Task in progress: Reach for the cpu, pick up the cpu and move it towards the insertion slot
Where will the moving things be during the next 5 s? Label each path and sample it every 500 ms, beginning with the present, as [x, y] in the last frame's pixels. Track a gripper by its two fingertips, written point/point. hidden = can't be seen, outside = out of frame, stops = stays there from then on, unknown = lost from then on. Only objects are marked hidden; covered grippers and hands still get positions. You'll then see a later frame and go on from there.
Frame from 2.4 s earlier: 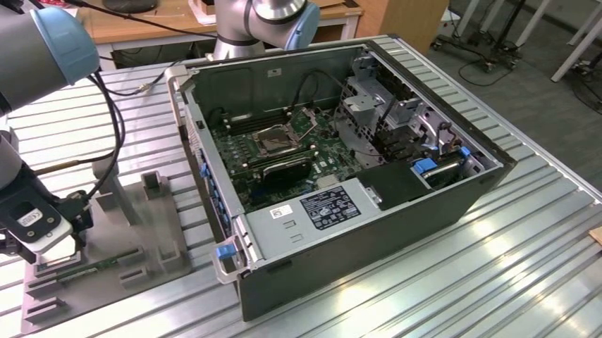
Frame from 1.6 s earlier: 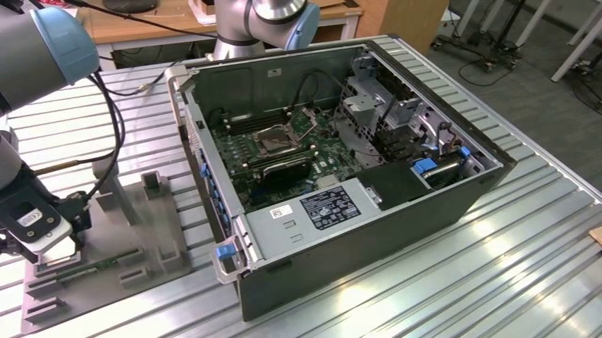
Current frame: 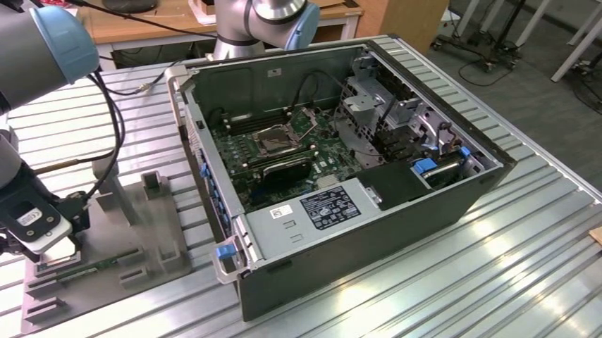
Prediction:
square silver CPU chip: [57, 254] [57, 254] [57, 254] [57, 254] [57, 254] [57, 253] [56, 251] [56, 249] [54, 247] [51, 244] [48, 242]
black two-finger gripper: [37, 260]/[78, 246] [37, 260]/[78, 246] [37, 260]/[78, 246] [37, 260]/[78, 246] [38, 260]/[78, 246] [37, 259]/[77, 245] [36, 258]/[76, 243] [35, 257]/[76, 242] [33, 255]/[74, 240] [30, 252]/[72, 238] [28, 250]/[70, 236]

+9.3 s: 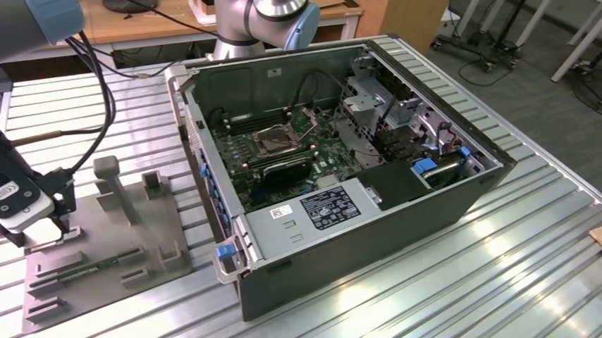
square silver CPU chip: [41, 234] [41, 233] [40, 232] [39, 232] [39, 231] [37, 230] [36, 228] [34, 227] stops
black two-finger gripper: [20, 243]/[65, 229] [19, 243]/[64, 229] [18, 242]/[64, 228] [18, 242]/[63, 228] [17, 241]/[63, 227] [15, 240]/[62, 226] [14, 239]/[60, 225] [12, 238]/[59, 224] stops

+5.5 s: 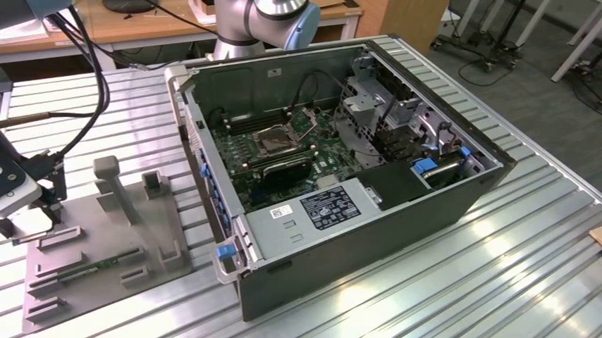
square silver CPU chip: [30, 223] [29, 222] [27, 220] [25, 219] [23, 217] [21, 215] [20, 213] [18, 212] [17, 210] stops
black two-finger gripper: [8, 235]/[56, 221] [7, 233]/[54, 219] [5, 232]/[53, 218] [4, 230]/[52, 216] [3, 228]/[50, 214] [2, 226]/[48, 212] [0, 224]/[47, 210] stops

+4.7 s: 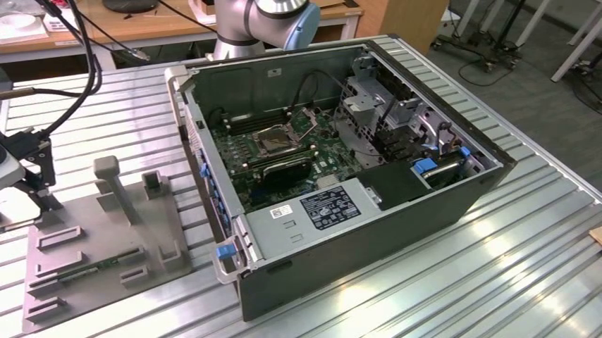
square silver CPU chip: [15, 208] [14, 208] [13, 207] [12, 206] [11, 204] [9, 203] [9, 202] [8, 202] [6, 200] [4, 197] [1, 192]
black two-finger gripper: [0, 221]/[44, 207] [0, 220]/[44, 207] [0, 219]/[43, 206] [0, 219]/[42, 206] [0, 217]/[41, 204] [0, 217]/[40, 204] [0, 216]/[40, 203] [0, 216]/[39, 202] [0, 214]/[37, 200] [0, 211]/[35, 197] [0, 207]/[31, 193]

